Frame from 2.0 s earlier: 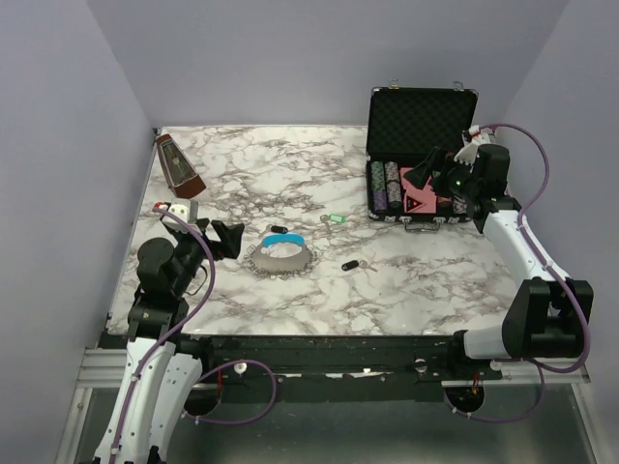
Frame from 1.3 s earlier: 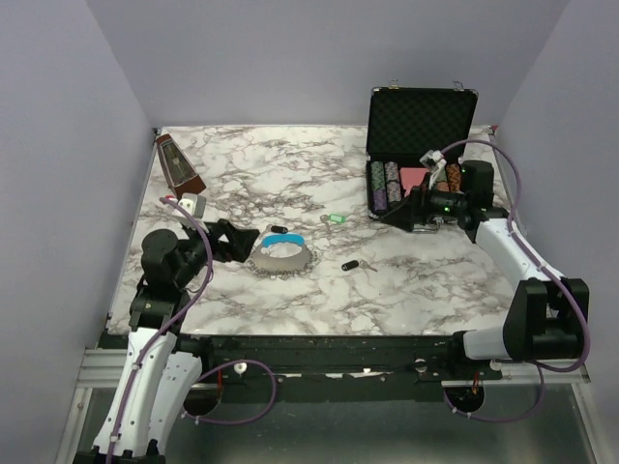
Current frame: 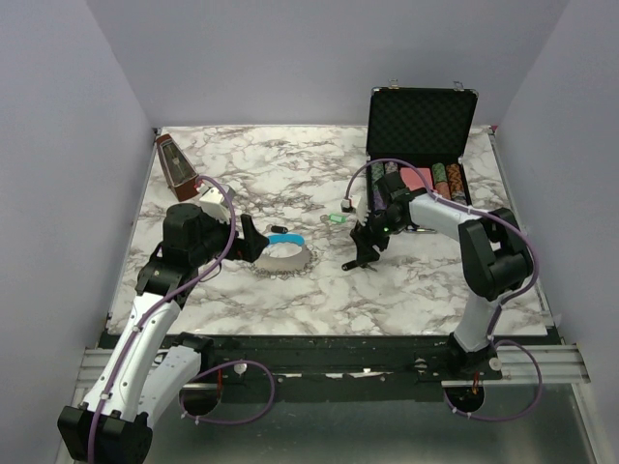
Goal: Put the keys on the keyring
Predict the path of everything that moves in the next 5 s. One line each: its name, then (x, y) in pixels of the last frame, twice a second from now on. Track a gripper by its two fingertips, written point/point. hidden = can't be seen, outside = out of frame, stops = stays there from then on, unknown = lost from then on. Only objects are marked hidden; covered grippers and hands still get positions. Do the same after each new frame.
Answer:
key with black tag: (356, 265) (356, 265) (356, 267) (352, 265) (349, 264) (350, 277) (352, 279) (351, 281) (351, 281) (350, 280) (345, 284)
robot's left gripper: (241, 232)/(268, 239) (241, 232)/(268, 239) (241, 232)/(268, 239) (252, 231)/(276, 242) (295, 248)/(306, 276) (333, 276)/(337, 293) (345, 274)/(347, 282) (348, 275)/(349, 280) (351, 277)/(351, 277) (350, 275)/(350, 275) (345, 279)/(345, 279)
robot's right gripper: (358, 262)/(363, 248) (359, 259)/(362, 252) (360, 263)/(361, 261) (357, 261)/(357, 261) (352, 255)/(352, 255) (355, 269)/(355, 269) (355, 271)/(355, 271) (354, 272)/(354, 272) (353, 272)/(353, 272) (354, 274)/(352, 272) (356, 277)/(350, 267)

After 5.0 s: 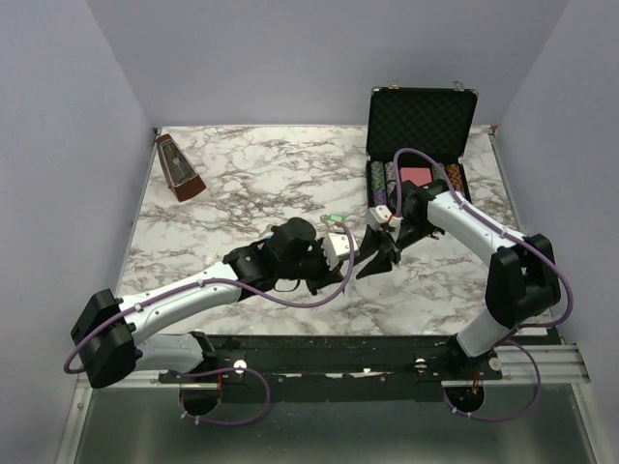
robot's left gripper: (344, 279)/(344, 279) (344, 278)/(344, 278) (344, 278)/(344, 278) (343, 278)/(343, 278) (322, 264)/(334, 288) (325, 265)/(334, 283) (334, 270)/(338, 280) (339, 273)/(341, 279) (341, 277)/(342, 278) stops
robot's right gripper: (357, 277)/(350, 266) (354, 279)/(348, 269) (348, 278)/(344, 272) (346, 275)/(346, 275) (344, 272)/(344, 272) (343, 275)/(343, 275) (343, 276)/(343, 276) (342, 276)/(342, 276) (342, 276)/(342, 276) (343, 277)/(343, 276) (346, 280)/(343, 276)

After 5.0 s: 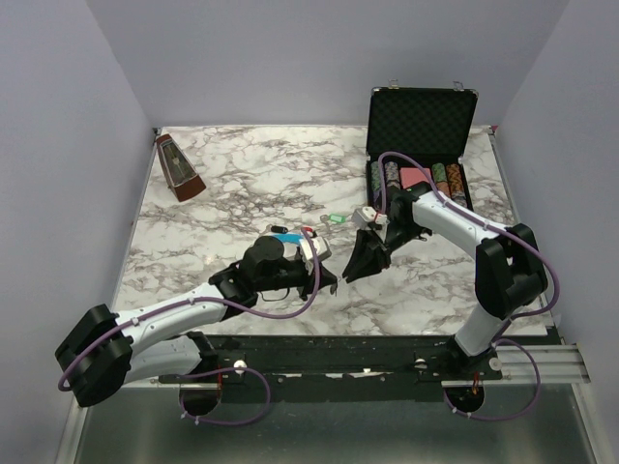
key with black tag: (335, 285) (338, 283) (338, 284) (338, 285) (337, 286) (337, 286) (336, 286) (336, 286) (337, 287) (372, 279) (412, 270)
robot's left gripper: (338, 279)/(338, 279) (338, 279)/(338, 279) (341, 276)/(341, 276) (340, 279)/(340, 279) (339, 280)/(339, 280) (338, 279)/(338, 279) (338, 279)/(338, 279) (338, 278)/(338, 278) (302, 249)/(320, 268) (274, 232)/(299, 254) (260, 235)/(286, 260)
robot's right gripper: (346, 280)/(343, 276) (345, 280)/(341, 273) (343, 280)/(339, 275) (342, 279)/(340, 276) (341, 280)/(340, 278) (341, 280)/(339, 278) (340, 280)/(339, 278) (339, 279)/(339, 279) (339, 280)/(339, 280) (367, 260)/(367, 260) (415, 262)/(415, 262)

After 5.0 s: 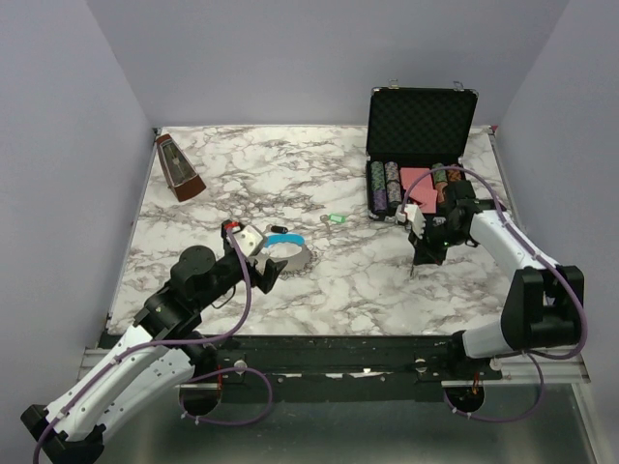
key with black tag: (412, 270) (402, 263) (396, 253) (404, 244) (411, 250) (416, 254) (403, 251) (398, 247) stops
robot's right gripper: (415, 262)/(415, 262) (406, 257)/(406, 257) (399, 248)/(399, 248) (423, 243)/(423, 243) (433, 258)/(433, 258) (415, 255)/(415, 255) (401, 248)/(401, 248) (394, 243)/(394, 243) (390, 243)/(390, 243) (389, 244)/(390, 243) (386, 242)/(390, 234)

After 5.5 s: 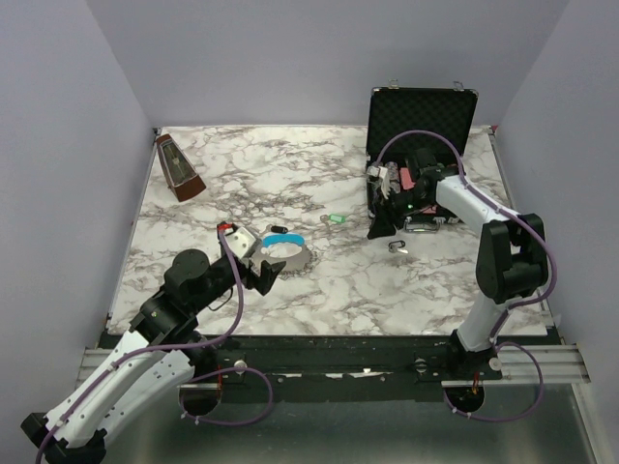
robot's left gripper: (260, 237)/(285, 261) (283, 255)/(305, 264) (295, 253)/(313, 261) (282, 252)/(305, 258) (301, 234)/(322, 241) (308, 239)/(321, 244) (309, 241)/(320, 245) (308, 243)/(317, 246) (310, 245)/(313, 246) stops
robot's right gripper: (368, 237)/(371, 230) (355, 248)/(353, 245) (347, 258)/(344, 252) (346, 263)/(345, 254) stops

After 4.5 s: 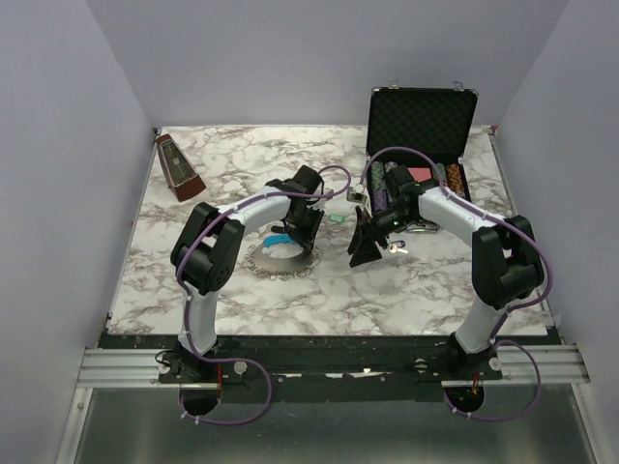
metal keyring plate with blue handle: (281, 256) (284, 256) (284, 257) (296, 265) (310, 265) (315, 266) (316, 268) (318, 267) (322, 274) (327, 270) (335, 258)
robot's left gripper: (309, 247)/(312, 248) (311, 248)/(311, 248) (311, 246)/(311, 246) (313, 261)/(313, 261) (319, 256)/(319, 256) (319, 253)/(319, 253) (319, 257)/(319, 257) (320, 258)/(320, 258) (321, 258)/(321, 258) (308, 245)/(323, 270) (304, 242)/(320, 267)
robot's right gripper: (350, 264)/(349, 252) (350, 264)/(349, 252) (350, 264)/(349, 252) (350, 264)/(347, 251) (341, 251)/(332, 231) (332, 259)/(326, 248) (327, 260)/(323, 252) (326, 260)/(323, 254) (325, 258)/(325, 258) (329, 256)/(329, 256) (340, 250)/(340, 250)

